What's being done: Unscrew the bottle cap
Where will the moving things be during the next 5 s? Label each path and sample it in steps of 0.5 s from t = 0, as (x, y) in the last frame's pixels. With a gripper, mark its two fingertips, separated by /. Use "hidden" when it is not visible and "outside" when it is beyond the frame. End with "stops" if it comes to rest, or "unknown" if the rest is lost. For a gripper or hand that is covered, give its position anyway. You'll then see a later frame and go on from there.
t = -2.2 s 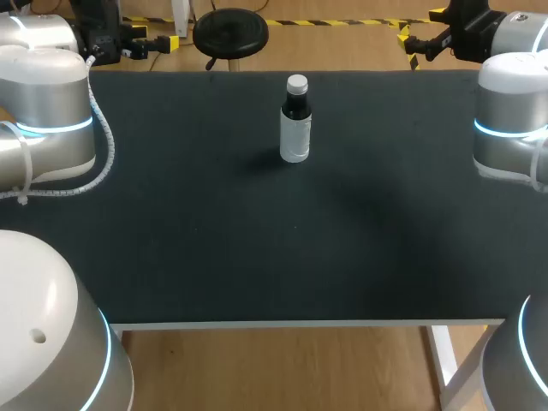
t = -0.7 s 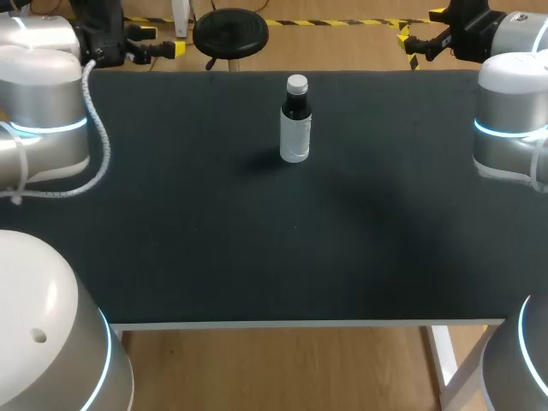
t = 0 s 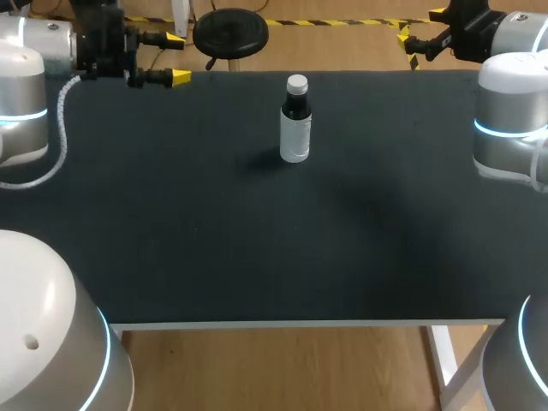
robot's left gripper: (182, 43)/(187, 71) (185, 43)/(185, 71) (220, 57)/(219, 85) (248, 70)/(250, 97) (268, 75)/(267, 101) (286, 76)/(283, 102) (298, 76)/(294, 103) (305, 80)/(300, 106) (306, 82)/(302, 103) (306, 86)/(303, 98) (304, 85)/(301, 97)

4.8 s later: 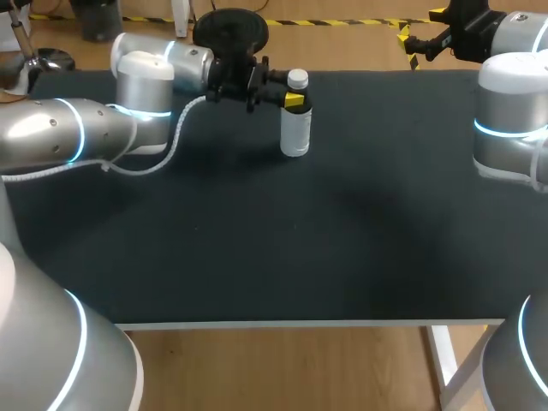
robot's right gripper: (399, 37)/(427, 15) (399, 37)/(427, 15) (399, 37)/(427, 15) (390, 41)/(416, 17) (376, 59)/(389, 33) (364, 71)/(368, 45) (361, 70)/(366, 44) (337, 78)/(341, 53) (316, 85)/(322, 61) (295, 92)/(300, 68) (289, 92)/(294, 68)

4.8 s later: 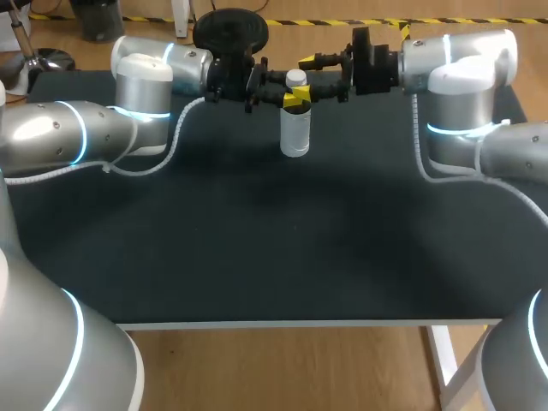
robot's right gripper: (291, 91)/(295, 68) (287, 91)/(291, 67) (282, 92)/(287, 69) (283, 83)/(286, 72) (283, 82)/(284, 72) (282, 81)/(280, 69) (284, 79)/(280, 68) (286, 82)/(278, 72) (289, 82)/(280, 71) (300, 82)/(280, 59) (310, 67)/(286, 45)

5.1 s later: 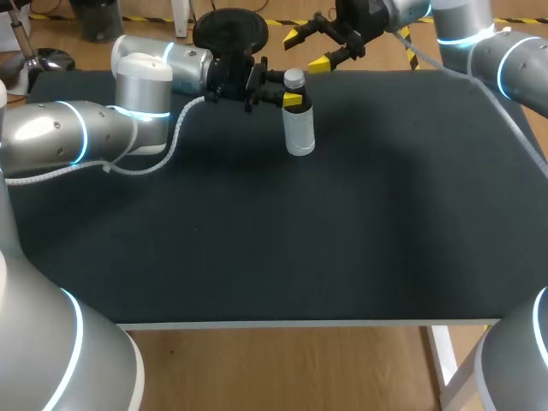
robot's right gripper: (307, 69)/(283, 48) (302, 71)/(281, 52) (304, 66)/(290, 51) (297, 68)/(292, 49) (292, 72)/(297, 47) (287, 75)/(303, 47) (284, 79)/(301, 55) (280, 83)/(298, 59) (280, 85)/(298, 61) (284, 81)/(294, 68) (284, 80)/(292, 70)

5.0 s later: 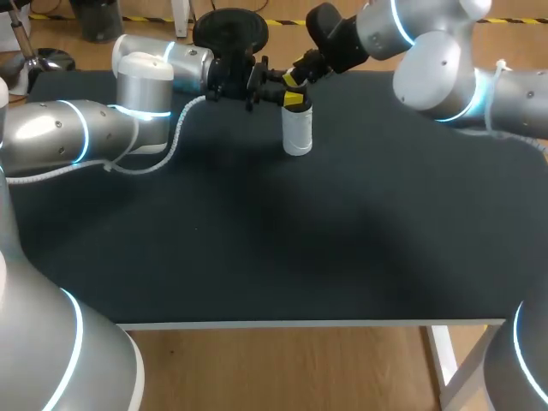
robot's right gripper: (284, 80)/(292, 70) (285, 83)/(289, 72) (288, 85)/(287, 73) (292, 88)/(286, 77) (290, 88)/(285, 84) (294, 73)/(286, 65) (308, 69)/(292, 48) (304, 77)/(294, 57) (297, 80)/(298, 59) (293, 85)/(305, 62) (287, 85)/(303, 63)

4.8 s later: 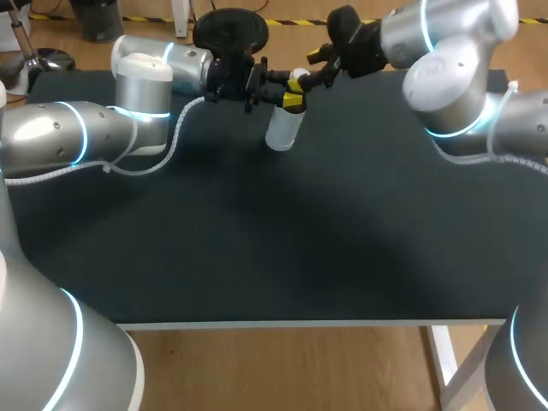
white bottle cap: (301, 79) (301, 79) (301, 79) (300, 79) (299, 79) (298, 79) (300, 74) (301, 69) (307, 69) (331, 89) (356, 110)
robot's right gripper: (289, 85)/(305, 62) (287, 84)/(304, 64) (289, 85)/(306, 64) (293, 79)/(300, 70) (292, 83)/(296, 72) (294, 86)/(293, 73) (295, 89)/(289, 76) (291, 91)/(282, 79) (306, 69)/(297, 57) (344, 70)/(339, 59) (361, 105)/(360, 96)

